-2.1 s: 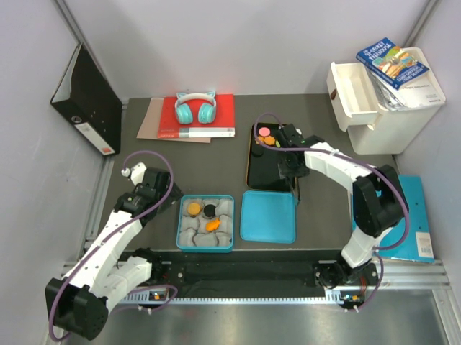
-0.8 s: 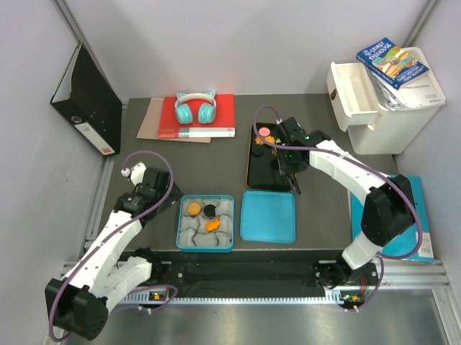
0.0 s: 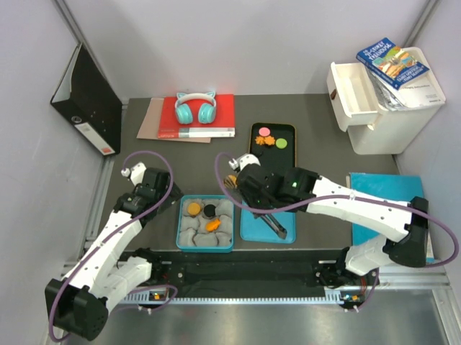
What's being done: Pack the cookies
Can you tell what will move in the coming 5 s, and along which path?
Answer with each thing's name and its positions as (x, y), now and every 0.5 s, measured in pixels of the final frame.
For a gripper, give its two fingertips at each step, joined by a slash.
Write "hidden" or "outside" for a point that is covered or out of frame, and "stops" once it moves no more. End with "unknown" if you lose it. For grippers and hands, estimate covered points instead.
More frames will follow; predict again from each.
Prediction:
round orange cookie: (231, 180) (226, 192) (224, 201) (224, 208) hidden hidden hidden (228, 226) stops
metal tongs: (256, 208) (252, 215) (250, 223) (249, 230) (251, 239) (254, 243) (254, 243) (251, 235) (258, 216) (305, 166) (312, 169)
robot's right gripper: (252, 208)/(260, 203) (247, 220)/(253, 214) (248, 224)/(255, 218) (246, 226)/(252, 221) (246, 235)/(252, 229) (249, 240)/(255, 233) (249, 241)/(257, 232) (249, 239)/(259, 230) (247, 216)/(258, 207) (299, 168)/(306, 168) (306, 170)/(316, 172)

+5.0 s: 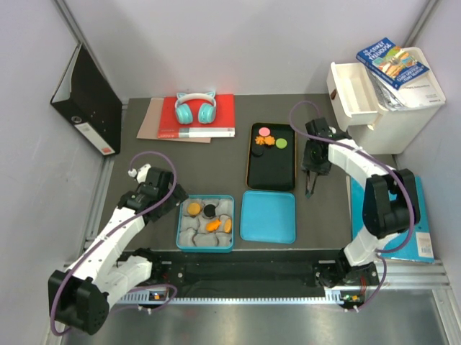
metal tongs: (312, 170) (315, 178) stops
blue square tin lid: (268, 217) (268, 217) (268, 217) (268, 217) (268, 217) (268, 217) (268, 217) (266, 203) (248, 196) (239, 191) (237, 190)
robot's left gripper: (163, 212)/(183, 197) (163, 212)/(184, 197) (162, 210)/(183, 196) (161, 201)/(183, 188) (168, 200)/(190, 188) (170, 200)/(192, 188) (170, 201)/(192, 189) (171, 198)/(193, 186) (186, 180)/(205, 169) (205, 178)/(219, 168) (216, 172)/(217, 171)
robot's right gripper: (307, 172)/(318, 174) (307, 173)/(325, 177) (295, 165)/(312, 168) (274, 186)/(292, 183) (284, 204)/(300, 201) (290, 215)/(297, 214) (295, 216)/(295, 216) (294, 193)/(294, 193) (276, 184)/(276, 184) (266, 179)/(266, 179) (264, 180)/(264, 180)

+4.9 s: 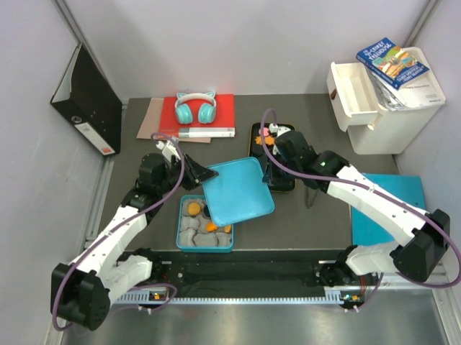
blue square tin lid: (238, 191) (233, 182) (225, 165) (219, 164) (220, 170) (223, 171) (226, 173) (230, 171) (247, 154) (273, 137) (254, 180)
robot's left gripper: (215, 174)/(217, 173) (213, 173)/(215, 172) (207, 132)/(210, 132) (233, 157)/(236, 159) (236, 168)/(238, 170) (243, 174)/(244, 176) (246, 176)/(247, 178) (249, 174)/(251, 180) (233, 164)/(242, 176) (179, 154)/(210, 155) (160, 160)/(183, 152)
robot's right gripper: (264, 179)/(264, 179) (259, 175)/(271, 173) (266, 161)/(292, 159) (270, 147)/(294, 151) (254, 151)/(271, 157) (243, 151)/(256, 156) (247, 156)/(251, 158) (249, 152)/(249, 152) (269, 133)/(269, 133) (297, 118)/(298, 119) (272, 160)/(273, 160)

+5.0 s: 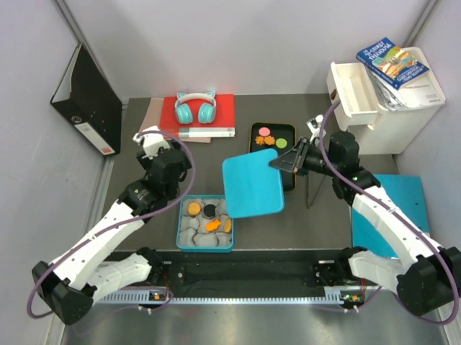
blue square tin lid: (253, 184) (243, 206) (234, 208) (229, 215) (224, 219) (223, 221) (216, 220) stops
robot's left gripper: (160, 160)/(180, 152) (158, 174)/(158, 174) (160, 194)/(160, 194) (168, 204)/(168, 204) (171, 206)/(171, 206) stops
robot's right gripper: (271, 163)/(271, 163) (259, 186)/(259, 186) (251, 188)/(251, 188) (247, 195)/(247, 195) (242, 203)/(242, 204) (240, 203)/(242, 209) (230, 202)/(235, 205) (232, 207)/(239, 209) (235, 210)/(244, 212) (232, 203)/(240, 205) (229, 202)/(235, 203)

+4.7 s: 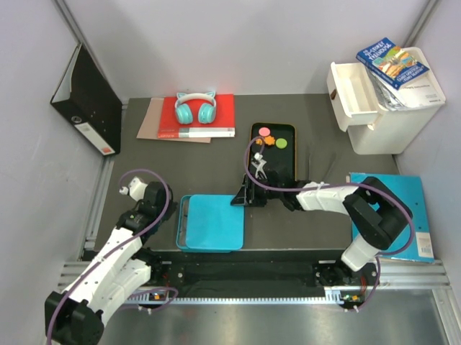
blue square tin lid: (215, 222) (214, 221) (213, 221) (213, 221) (213, 221) (213, 221) (209, 221) (204, 222) stops
robot's right gripper: (231, 203)/(239, 204) (227, 200)/(234, 201) (227, 197)/(239, 198) (240, 188)/(247, 188) (256, 211)/(256, 211) (246, 223)/(246, 223) (239, 222)/(239, 222) (234, 220)/(234, 220) (238, 216)/(238, 216) (226, 232)/(226, 232) (235, 251)/(235, 251)

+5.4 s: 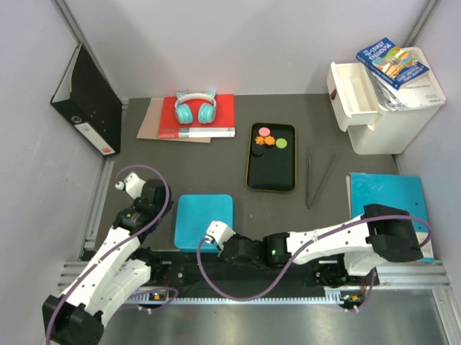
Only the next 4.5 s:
robot's left gripper: (165, 201)/(165, 201) (165, 203)/(165, 203) (165, 203)/(165, 203) (162, 206)/(175, 195) (180, 201)/(187, 194) (187, 205)/(187, 205) (186, 209)/(186, 209) (193, 225)/(193, 225) (182, 195)/(191, 191) (187, 197)/(197, 194)
robot's right gripper: (228, 249)/(228, 249) (229, 248)/(229, 248) (228, 245)/(228, 245) (222, 203)/(222, 203) (213, 210)/(213, 210) (212, 211)/(212, 211) (212, 211)/(212, 211) (212, 210)/(212, 210) (218, 199)/(221, 197) (241, 186)/(250, 182)

